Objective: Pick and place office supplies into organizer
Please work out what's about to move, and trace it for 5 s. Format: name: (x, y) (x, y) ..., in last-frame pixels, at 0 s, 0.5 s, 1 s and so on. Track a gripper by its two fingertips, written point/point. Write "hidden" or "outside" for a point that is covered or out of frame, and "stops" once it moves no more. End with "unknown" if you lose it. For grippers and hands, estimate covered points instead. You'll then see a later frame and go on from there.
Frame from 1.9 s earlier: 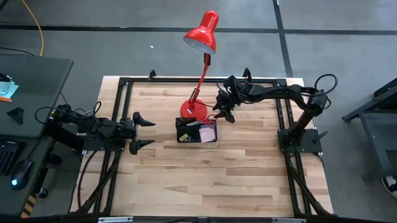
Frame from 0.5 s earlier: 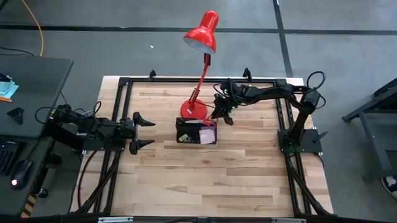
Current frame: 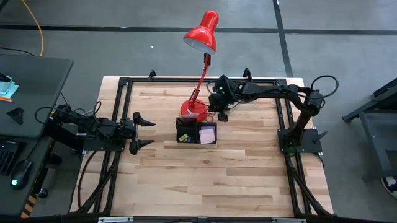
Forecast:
red-handled scissors: (200, 116) (200, 112) (200, 108) (201, 107) (203, 109) (198, 113) (192, 118) (191, 120) (190, 122) stops
black desk organizer: (196, 131) (196, 131) (196, 131) (196, 131) (196, 131) (195, 133) (192, 136) (190, 139) (190, 141) stops
robot's right gripper: (208, 112)/(208, 111) (211, 108)/(211, 107) (212, 103)/(212, 103) (211, 104)/(210, 104) (205, 108)/(205, 108) (201, 113)/(201, 113) (193, 114)/(192, 113) (191, 114)/(190, 113) (189, 118)/(189, 118) stops

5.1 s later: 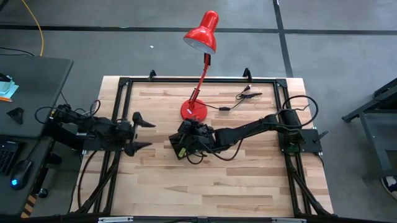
red-handled scissors: (190, 124) (190, 124) (190, 125) (190, 125) (189, 127) (189, 128) (189, 128) (189, 128) (189, 128) (188, 129) (184, 131)
robot's left gripper: (155, 127)/(153, 143) (155, 118)/(157, 131) (161, 124)/(162, 137) (170, 125)/(174, 139) (181, 124)/(187, 137) (183, 127)/(187, 136) (186, 126)/(189, 133) (188, 129)/(188, 130) (188, 127)/(188, 128) (188, 127)/(188, 128) (183, 131)/(184, 131)
robot's right gripper: (187, 120)/(187, 120) (187, 120)/(186, 120) (187, 120)/(187, 120) (187, 121)/(187, 121) (187, 124)/(186, 124) (185, 126)/(185, 126) (185, 127)/(185, 127) (187, 125)/(186, 125) (188, 125)/(187, 125) (193, 131)/(192, 130) (209, 125)/(209, 124)

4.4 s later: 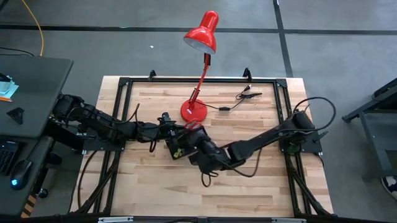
red-handled scissors: (189, 129) (185, 131) (181, 133) (177, 135) (183, 133) (187, 132) (190, 134) stops
robot's left gripper: (188, 127)/(188, 128) (185, 130)/(185, 131) (179, 134)/(180, 135) (178, 136)/(178, 137) (185, 131)/(186, 132) (186, 131)/(187, 132) (185, 128)/(188, 137) (184, 130)/(187, 136) stops
robot's right gripper: (190, 131)/(189, 130) (206, 127)/(206, 125) (218, 124)/(218, 122) (225, 125)/(226, 123) (224, 130)/(225, 128) (225, 132)/(225, 130) (225, 133)/(225, 131) (224, 133)/(225, 131) (222, 139)/(223, 137) (219, 131)/(221, 125) (214, 138)/(218, 132)

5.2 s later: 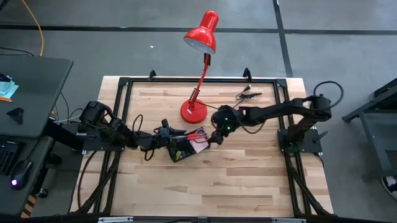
red-handled scissors: (192, 136) (192, 136) (192, 136) (193, 136) (196, 129) (197, 120) (198, 129) (196, 131) stops
black desk organizer: (188, 145) (188, 145) (188, 145) (188, 145) (187, 145) (187, 145) (187, 145) (187, 145) (187, 145) (191, 144) (200, 142)
robot's left gripper: (186, 132)/(188, 136) (186, 132)/(188, 137) (186, 131)/(188, 136) (187, 133)/(188, 138) (175, 151)/(174, 157) (165, 168)/(163, 174) (157, 169)/(155, 175) (160, 151)/(161, 156) (161, 150)/(162, 154) (162, 140)/(165, 143) (172, 137)/(174, 139)
robot's right gripper: (207, 142)/(211, 137) (202, 141)/(204, 136) (203, 140)/(204, 139) (203, 140)/(203, 140) (212, 130)/(212, 130) (211, 121)/(211, 121) (211, 127)/(211, 126) (208, 129)/(208, 128) (206, 130)/(206, 129) (203, 131)/(203, 131) (208, 126)/(208, 125)

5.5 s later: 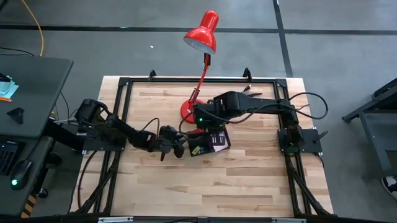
red-handled scissors: (195, 132) (202, 128) (209, 129) (214, 131) (215, 134) (211, 136) (207, 136) (206, 135) stops
robot's left gripper: (183, 137)/(186, 140) (175, 135)/(178, 138) (170, 133)/(173, 137) (168, 133)/(171, 137) (167, 133)/(170, 137) (167, 134)/(170, 137) (167, 134)/(170, 137) (167, 134)/(170, 137) (167, 134)/(170, 137) (167, 134)/(170, 137) (173, 140)/(175, 145)
robot's right gripper: (210, 128)/(210, 128) (213, 126)/(213, 126) (224, 127)/(224, 127) (225, 129)/(225, 129) (226, 137)/(226, 137) (224, 135)/(224, 135) (223, 134)/(223, 134) (218, 135)/(218, 135) (211, 136)/(211, 135) (210, 138)/(207, 131) (199, 170)/(195, 161)

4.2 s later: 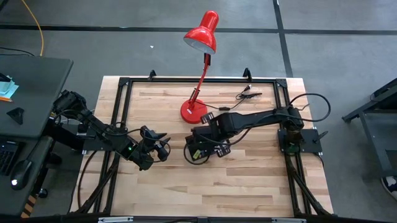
robot's left gripper: (167, 134)/(170, 137) (167, 134)/(170, 138) (176, 148)/(177, 153) (183, 149)/(184, 154) (179, 145)/(179, 150) (169, 138)/(169, 143) (162, 134)/(163, 139) (156, 126)/(156, 132) (153, 123)/(154, 128) stops
robot's right gripper: (211, 139)/(210, 135) (208, 140)/(206, 131) (196, 177)/(193, 170) (211, 179)/(208, 172) (237, 168)/(234, 161) (245, 155)/(242, 148) (260, 150)/(256, 143) (259, 147)/(256, 140) (259, 142)/(257, 134) (252, 132)/(251, 125) (250, 128)/(251, 121)

